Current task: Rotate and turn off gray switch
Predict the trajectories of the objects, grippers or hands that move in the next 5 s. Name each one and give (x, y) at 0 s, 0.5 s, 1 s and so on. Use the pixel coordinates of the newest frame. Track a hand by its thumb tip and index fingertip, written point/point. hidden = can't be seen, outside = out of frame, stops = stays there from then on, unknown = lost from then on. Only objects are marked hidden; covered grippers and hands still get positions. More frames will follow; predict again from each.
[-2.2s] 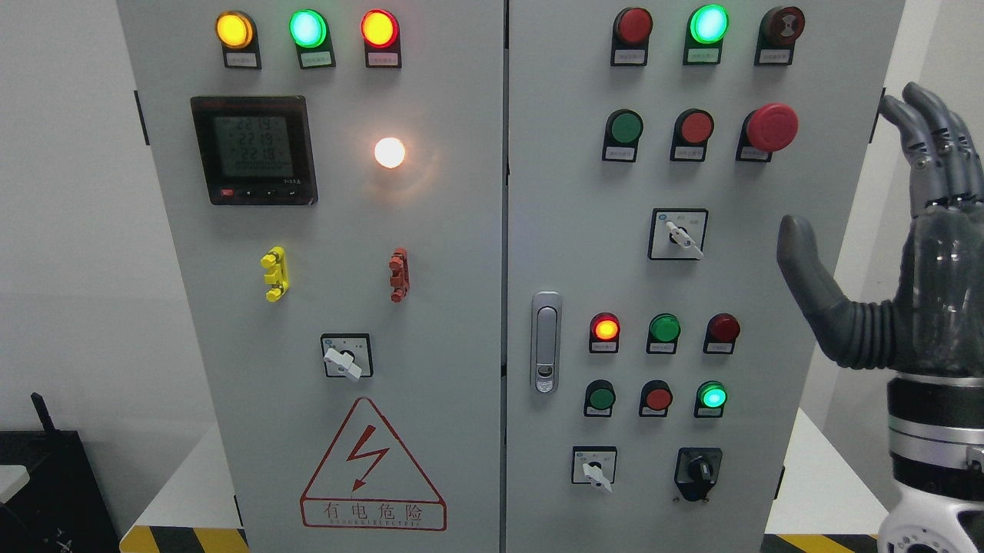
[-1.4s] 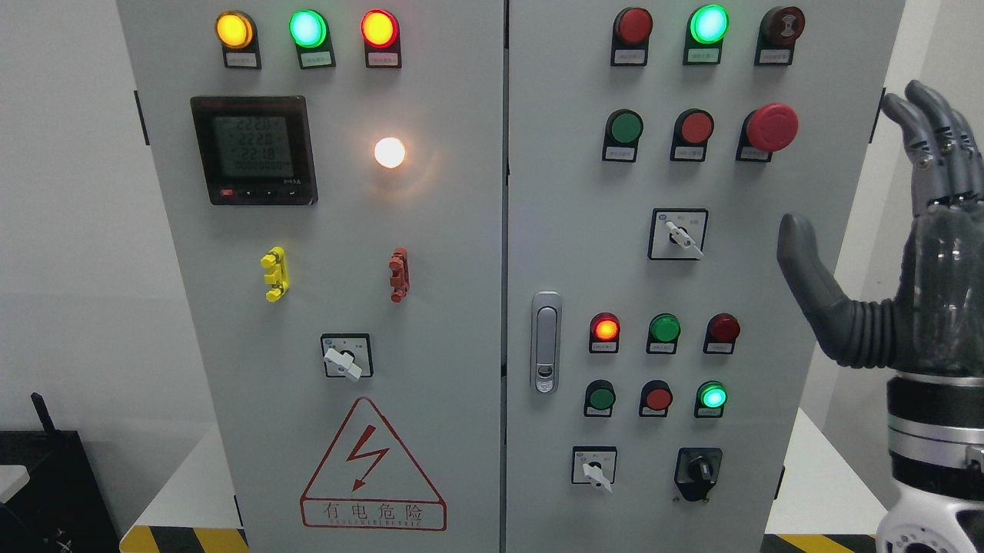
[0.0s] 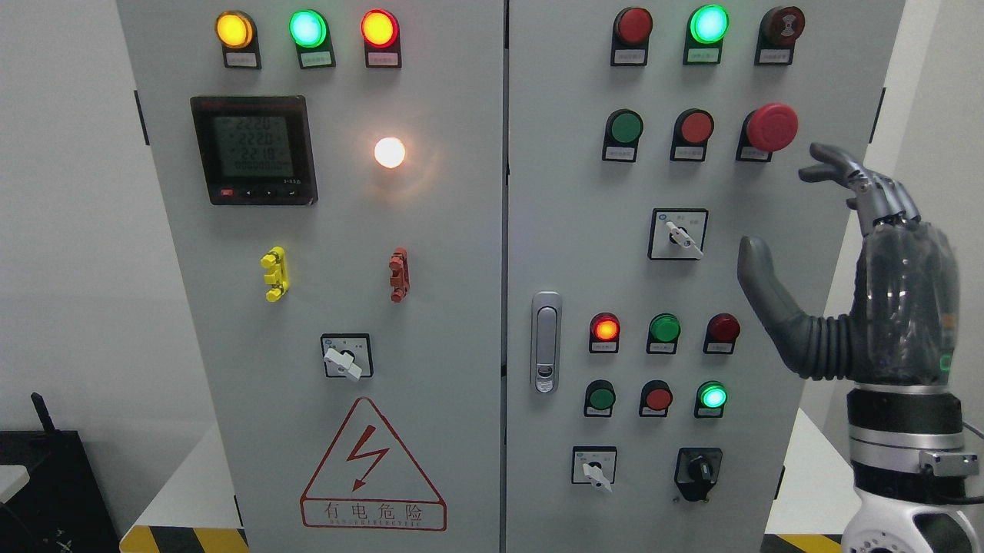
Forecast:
gray five-fingered robot hand: (750, 241)/(803, 174) (715, 255)/(758, 212) (687, 250)/(732, 235) (677, 247)/(724, 235) (671, 247)/(720, 238) (669, 246)/(720, 239) (662, 246)/(712, 240) (651, 248)/(702, 241) (650, 245)/(698, 241) stops

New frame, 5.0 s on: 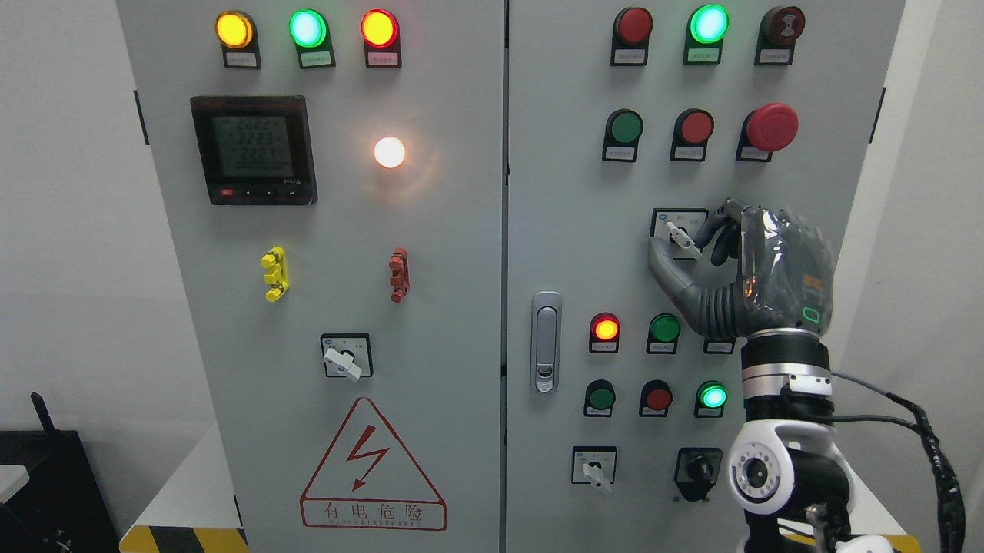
gray five-fingered robot hand: (655, 241)/(698, 241) (658, 238)/(698, 242) (660, 236)/(698, 243) (660, 233)/(696, 244) stops

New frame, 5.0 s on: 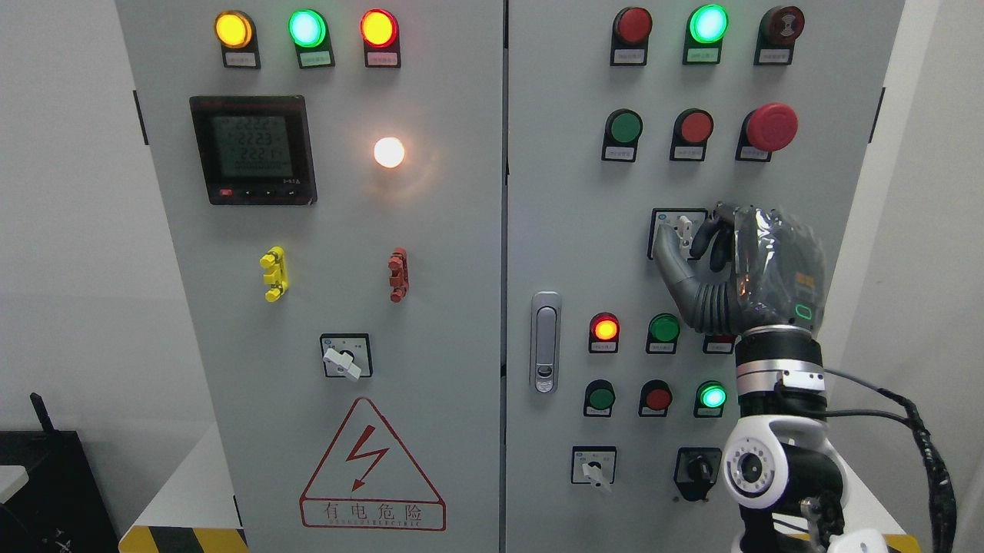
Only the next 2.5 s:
gray five-fingered robot hand: (664, 229)/(695, 253) (676, 228)/(707, 253) (680, 240)/(711, 257) (683, 285)/(713, 259) (695, 317)/(745, 246) (703, 326)/(778, 207)

